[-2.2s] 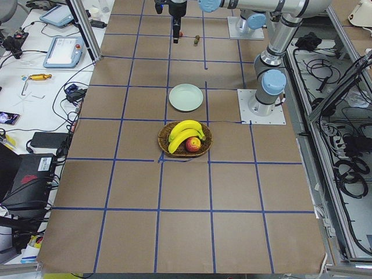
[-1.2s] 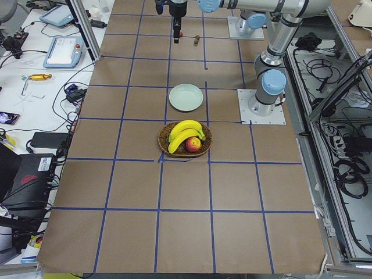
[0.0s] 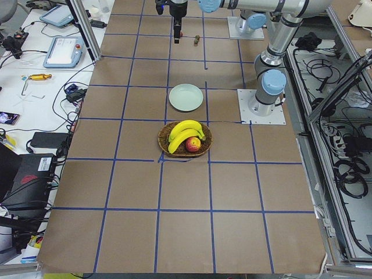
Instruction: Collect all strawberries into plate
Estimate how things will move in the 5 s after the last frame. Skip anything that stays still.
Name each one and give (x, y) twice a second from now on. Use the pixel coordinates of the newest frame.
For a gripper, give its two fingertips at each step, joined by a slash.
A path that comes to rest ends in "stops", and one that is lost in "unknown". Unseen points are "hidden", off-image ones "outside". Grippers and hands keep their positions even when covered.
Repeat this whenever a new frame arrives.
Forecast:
bright red strawberry: (180, 34) hidden hidden hidden hidden hidden hidden hidden hidden (183, 61) (183, 62)
robot's right gripper: outside (179, 2)/outside (175, 23)/(175, 15) (179, 35)/(179, 27) (182, 38)/(182, 30) (180, 36)/(180, 33) (174, 33)/(175, 30) (176, 45)/(177, 42) (182, 60)/(183, 58) (182, 63)/(182, 59) (182, 51)/(182, 43)

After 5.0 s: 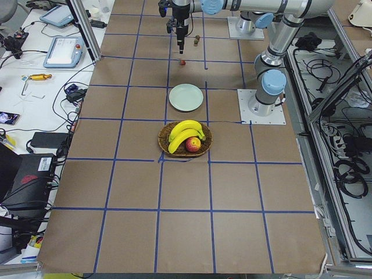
dark red strawberry: (196, 42) (196, 42) (196, 42) (195, 42) (192, 41) (191, 48) (190, 59) (189, 66) (189, 69) stops
robot's right gripper: (181, 52)/(182, 44) (188, 41)/(189, 32) (193, 44)/(194, 36) (196, 47)/(197, 39) (196, 46)/(196, 42) (187, 46)/(187, 43) (189, 61)/(189, 58) (189, 70)/(190, 66) (187, 66)/(188, 57) (191, 46)/(191, 37) (200, 43)/(198, 34)

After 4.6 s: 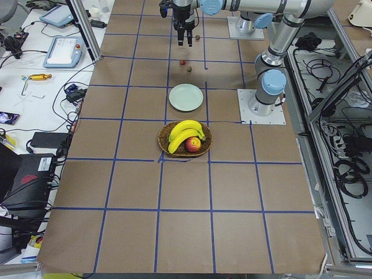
dark red strawberry: (198, 38) (198, 38) (197, 38) (193, 39) (189, 40) (184, 49) (178, 64) (179, 68) (180, 71) stops
robot's right gripper: (192, 45)/(192, 36) (201, 42)/(199, 34) (200, 42)/(198, 34) (200, 41)/(198, 37) (193, 42)/(192, 39) (182, 53)/(182, 50) (178, 67)/(179, 64) (181, 74)/(182, 72) (181, 75)/(182, 69) (177, 55)/(178, 47) (177, 19)/(178, 11)

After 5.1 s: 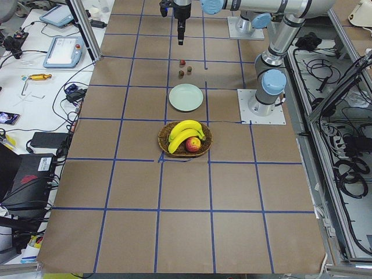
robot's left gripper: (181, 46)/(181, 35) (181, 46)/(181, 34) (181, 46)/(181, 35) (180, 47)/(181, 35) (179, 54)/(179, 43) (179, 65)/(179, 55) (177, 72)/(176, 63) (179, 77)/(178, 69) (181, 80)/(179, 73) stops
robot's right gripper: (177, 13)/(178, 5) outside outside outside outside stops

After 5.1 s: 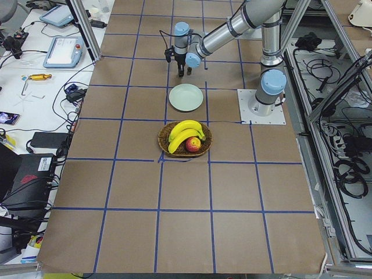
dark red strawberry: (189, 69) hidden hidden hidden hidden (189, 69) (189, 69) (188, 70) (186, 70) (185, 73) (186, 79)
dark red strawberry: (181, 73) (184, 77) (186, 81) (185, 85) (180, 89) (176, 93) stops
robot's left gripper: (181, 77)/(180, 73) (180, 78)/(180, 75) (185, 84)/(186, 81) (187, 88)/(188, 85) (184, 83)/(185, 74) (189, 73)/(189, 64) (190, 72)/(190, 65) (190, 73)/(190, 68) (187, 72)/(188, 68) (184, 80)/(185, 77) (187, 92)/(189, 87)

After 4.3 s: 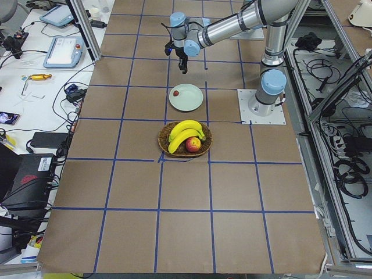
bright red strawberry: (183, 62) (183, 62) (183, 62) (183, 62) (183, 62) (182, 62) (181, 63) (183, 73) (186, 90) (189, 99) (192, 98)
dark red strawberry: (185, 70) (186, 77) (186, 83) (187, 89) stops
robot's left gripper: (185, 75)/(186, 71) (186, 89)/(188, 86) (186, 87)/(187, 79) (179, 67)/(178, 57) (181, 65)/(180, 57) (183, 67)/(182, 61) (180, 65)/(180, 62) (181, 76)/(181, 73) (186, 97)/(187, 93) (181, 95)/(183, 87) (174, 67)/(176, 56)

